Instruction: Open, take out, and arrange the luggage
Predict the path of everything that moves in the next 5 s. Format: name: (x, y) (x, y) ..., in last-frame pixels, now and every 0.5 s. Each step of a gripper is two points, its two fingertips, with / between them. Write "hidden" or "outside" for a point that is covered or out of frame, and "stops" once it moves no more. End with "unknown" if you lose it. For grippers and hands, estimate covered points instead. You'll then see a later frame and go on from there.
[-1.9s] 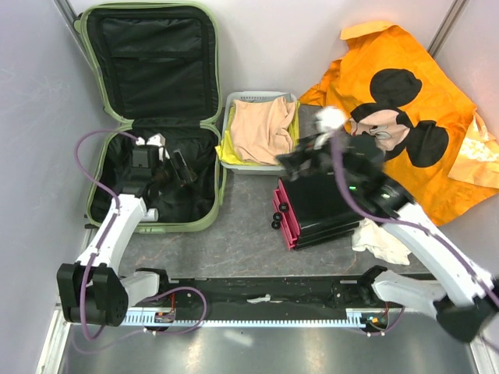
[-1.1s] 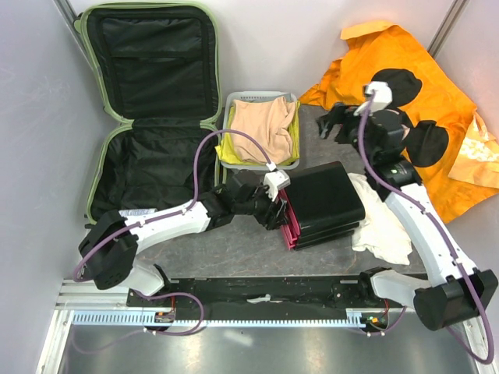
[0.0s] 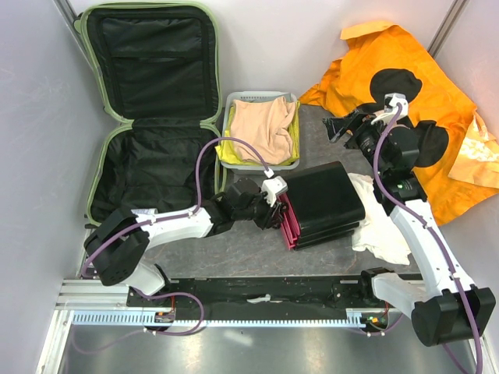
pink drawer: (300, 212) (292, 214) (284, 216) stops
robot's left gripper: (279, 213)/(282, 218) (266, 218)/(269, 222) (248, 216)/(262, 228) (175, 179)/(199, 173) (164, 209)/(184, 195) (179, 209)/(181, 208) (171, 169)/(171, 169) (178, 190)/(180, 189) (169, 201)/(185, 187) (157, 218)/(174, 201) (150, 221)/(166, 207)
robot's right gripper: (325, 118)/(347, 120) (325, 119)/(346, 121) (325, 119)/(346, 121) (324, 119)/(345, 122) (324, 118)/(345, 121) (324, 118)/(344, 121) (326, 117)/(346, 120) (330, 117)/(351, 121) (351, 110)/(373, 123) (375, 115)/(394, 134) (384, 110)/(402, 129)

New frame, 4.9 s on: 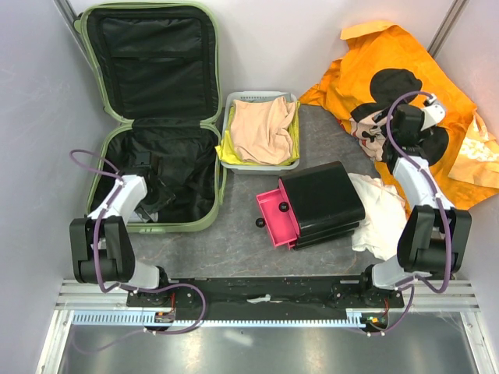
white bottle: (134, 215) (134, 215) (134, 210) (137, 195) (159, 163) (227, 152) (245, 190) (256, 203) (267, 205) (269, 205) (271, 207)
robot's left gripper: (152, 221)/(168, 208) (137, 222)/(146, 204) (138, 220)/(143, 209) (137, 198)/(144, 187) (155, 171)/(164, 162) (237, 158)/(246, 154) (249, 195)/(257, 192) (257, 208)/(266, 203) (270, 211)/(278, 205) stops
robot's right gripper: (385, 114)/(402, 133) (380, 103)/(398, 121) (386, 100)/(403, 118) (391, 95)/(408, 114) (389, 90)/(407, 107) (384, 92)/(403, 107) (337, 105)/(356, 110) (343, 110)/(365, 115) (345, 113)/(368, 118) stops

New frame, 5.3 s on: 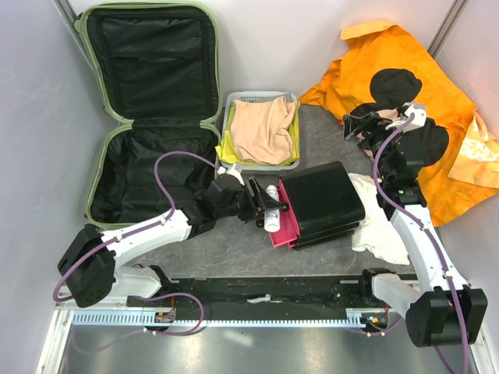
white bottle: (272, 209) (272, 207) (274, 213) (279, 221) (279, 221) (279, 221) (278, 217) (276, 216) (276, 217) (281, 216) (289, 215)
pink drawer: (284, 216) (284, 216) (284, 216) (284, 216) (284, 216) (284, 216) (283, 216) (282, 217) (282, 217) (290, 215) (299, 214)
robot's left gripper: (267, 212)/(280, 205) (265, 210)/(277, 205) (268, 217)/(278, 213) (267, 218)/(281, 215) (271, 223)/(280, 223) (274, 243)/(280, 244) (286, 235)/(291, 237) (276, 218)/(289, 224) (235, 228)/(245, 227) (258, 218)/(265, 217) (270, 214)/(276, 214)

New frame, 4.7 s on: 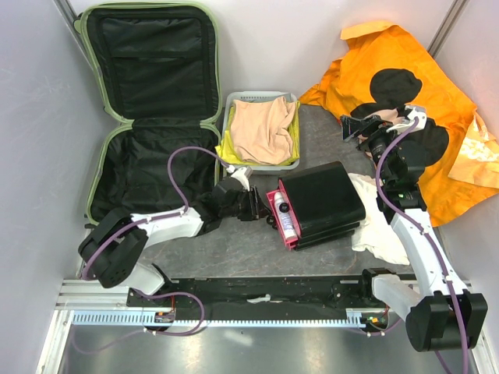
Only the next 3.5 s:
white bottle: (285, 216) (292, 215) (296, 214) (300, 215) stops
pink drawer: (295, 214) (302, 213) (307, 213) (311, 213) stops
black drawer cabinet: (321, 205) (329, 205) (334, 204) (337, 204) stops
robot's left gripper: (265, 212)/(271, 212) (277, 212)/(282, 212) (275, 209)/(283, 210) (282, 208)/(289, 209) (287, 214)/(293, 215) (280, 211)/(291, 212) (243, 168)/(258, 167) (188, 152)/(212, 152)
robot's right gripper: (343, 116)/(364, 121) (342, 117)/(363, 121) (346, 127)/(372, 130) (342, 154)/(364, 159) (342, 162)/(358, 165) (340, 161)/(361, 166) (349, 144)/(373, 153) (373, 134)/(399, 145)

